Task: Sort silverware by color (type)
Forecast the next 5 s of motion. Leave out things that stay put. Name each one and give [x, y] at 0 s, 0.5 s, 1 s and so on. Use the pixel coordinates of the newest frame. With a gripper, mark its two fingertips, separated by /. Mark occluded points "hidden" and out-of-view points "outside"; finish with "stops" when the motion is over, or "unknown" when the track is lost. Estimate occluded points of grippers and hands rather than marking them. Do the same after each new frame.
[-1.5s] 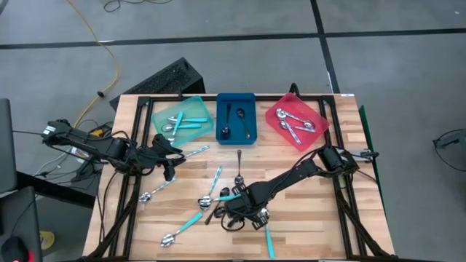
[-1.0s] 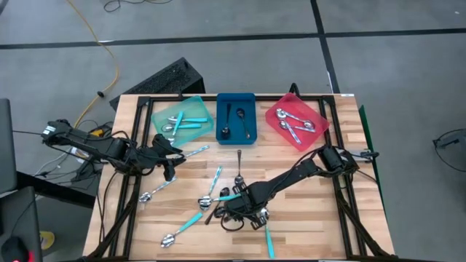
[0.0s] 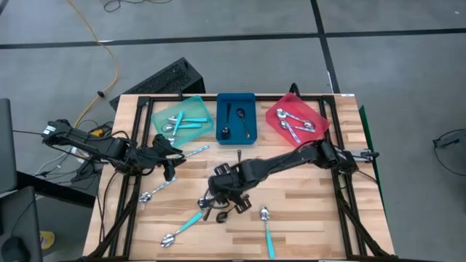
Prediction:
robot's left gripper: [182, 152]/[185, 159] [182, 152]/[185, 159] [182, 151]/[185, 158] [182, 151]/[185, 158] [182, 151]/[185, 158] [182, 151]/[185, 158] [182, 151]/[185, 158] [182, 151]/[185, 158] [182, 151]/[185, 158] [180, 160]/[182, 168] [172, 174]/[176, 181]
robot's right gripper: [227, 194]/[227, 192] [226, 153]/[225, 151] [229, 114]/[230, 113] [235, 110]/[237, 109] [237, 115]/[239, 115] [237, 120]/[238, 119] [239, 122]/[240, 121] [238, 122]/[240, 121] [233, 120]/[238, 117] [249, 114]/[252, 110] [272, 129]/[275, 122]

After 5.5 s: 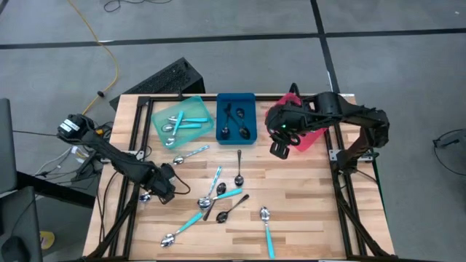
spoon with blue-white patterned handle: [156, 191] [156, 191] [156, 192] [170, 186] [184, 180] [197, 176] [206, 175] [215, 173] [218, 170] [220, 167] [221, 164]
robot's left gripper: [162, 181]/[166, 188] [157, 187]/[160, 192] [163, 189]/[163, 190] [186, 179]/[186, 179] [193, 172]/[193, 172] [195, 184]/[195, 184] [204, 174]/[204, 174] [216, 172]/[216, 172] [219, 170]/[219, 170] [219, 167]/[219, 169] [219, 157]/[219, 167]
robot's right gripper: [272, 138]/[275, 131] [272, 140]/[275, 133] [268, 140]/[270, 133] [261, 156]/[263, 148] [226, 178]/[227, 170] [213, 184]/[212, 172] [211, 183]/[210, 165] [211, 179]/[210, 162] [210, 172]/[211, 160] [211, 167]/[211, 165] [212, 164]/[213, 162]

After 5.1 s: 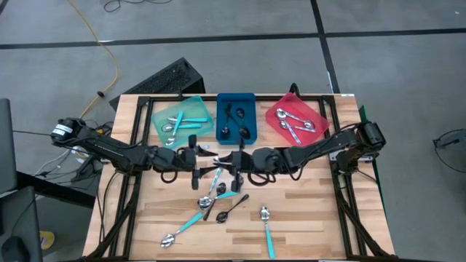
spoon with blue-white patterned handle: [221, 163] [228, 150] [240, 136] hidden hidden [300, 127] [298, 128] [295, 129] stops
robot's left gripper: [218, 155]/[219, 166] [214, 152]/[217, 163] [213, 153]/[216, 163] [212, 154]/[215, 163] [212, 154]/[215, 163] [212, 155]/[215, 164] [212, 155]/[214, 164] [211, 154]/[214, 163] [211, 154]/[214, 163] [208, 157]/[210, 166] [195, 153]/[199, 161]
robot's right gripper: [214, 162]/[214, 161] [221, 154]/[222, 152] [245, 132]/[246, 131] [274, 120]/[275, 119] [294, 112]/[294, 111] [294, 122]/[295, 121] [289, 125]/[290, 124] [287, 126]/[288, 126] [285, 128]/[289, 123] [285, 122]/[291, 116] [283, 122]/[289, 116]

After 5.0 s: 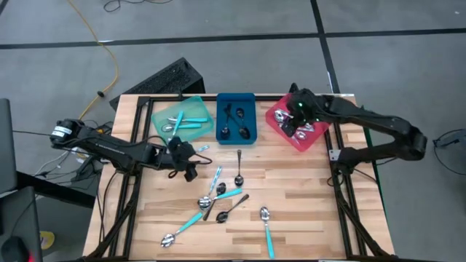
spoon with blue-white patterned handle: [190, 154] [190, 154] [190, 154] hidden [192, 167] [192, 167] [192, 167] [197, 164] [203, 160] [210, 153] [213, 151]
robot's left gripper: [195, 153]/[199, 161] [194, 149]/[198, 157] [192, 148]/[197, 155] [195, 159]/[199, 166] [195, 163]/[197, 169] [188, 163]/[190, 169] [185, 164]/[186, 169] [185, 166]/[185, 167] [193, 162]/[193, 163] [208, 156]/[208, 156] [213, 156]/[213, 156]
robot's right gripper: [283, 122]/[289, 116] [277, 134]/[282, 126] [276, 136]/[280, 128] [276, 136]/[280, 128] [276, 136]/[280, 128] [276, 136]/[280, 128] [276, 136]/[280, 128] [275, 136]/[280, 128] [272, 141]/[276, 132] [255, 142]/[258, 133] [237, 149]/[239, 139]

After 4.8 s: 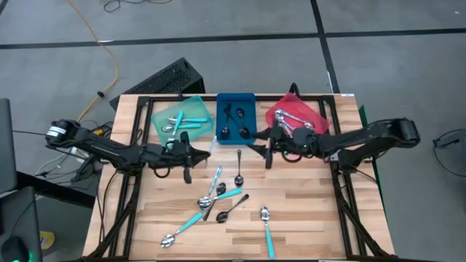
spoon with blue-white patterned handle: [211, 150] [215, 153] [215, 153] [215, 153] [216, 153] [217, 153] [220, 153] [228, 146] [238, 135] [251, 124] hidden
robot's left gripper: [211, 154]/[211, 154] [215, 157]/[215, 157] [215, 157]/[215, 157] [215, 157]/[215, 157] [215, 157]/[215, 157] [214, 155]/[215, 165] [210, 154]/[213, 164] stops
robot's right gripper: [247, 144]/[249, 135] [222, 151]/[225, 139] [208, 158]/[210, 143] [207, 156]/[208, 149] [208, 154]/[208, 152] [209, 154]/[209, 153] [215, 154]/[215, 153] [223, 150]/[223, 149] [237, 134]/[238, 133] [248, 120]/[249, 119] [271, 114]/[272, 113]

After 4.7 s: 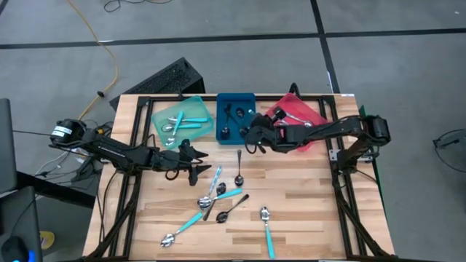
spoon with blue-white patterned handle: [256, 119] hidden hidden hidden hidden hidden hidden hidden hidden hidden [299, 128]
robot's right gripper: [256, 116]/[257, 115] [284, 112]/[285, 112] [301, 116]/[302, 115] [299, 116]/[300, 115] [296, 117]/[297, 116] [296, 117]/[297, 116] [294, 117]/[295, 116] [293, 117]/[294, 116] [292, 116]/[293, 116] [289, 116]/[290, 116] [290, 121]/[291, 121]

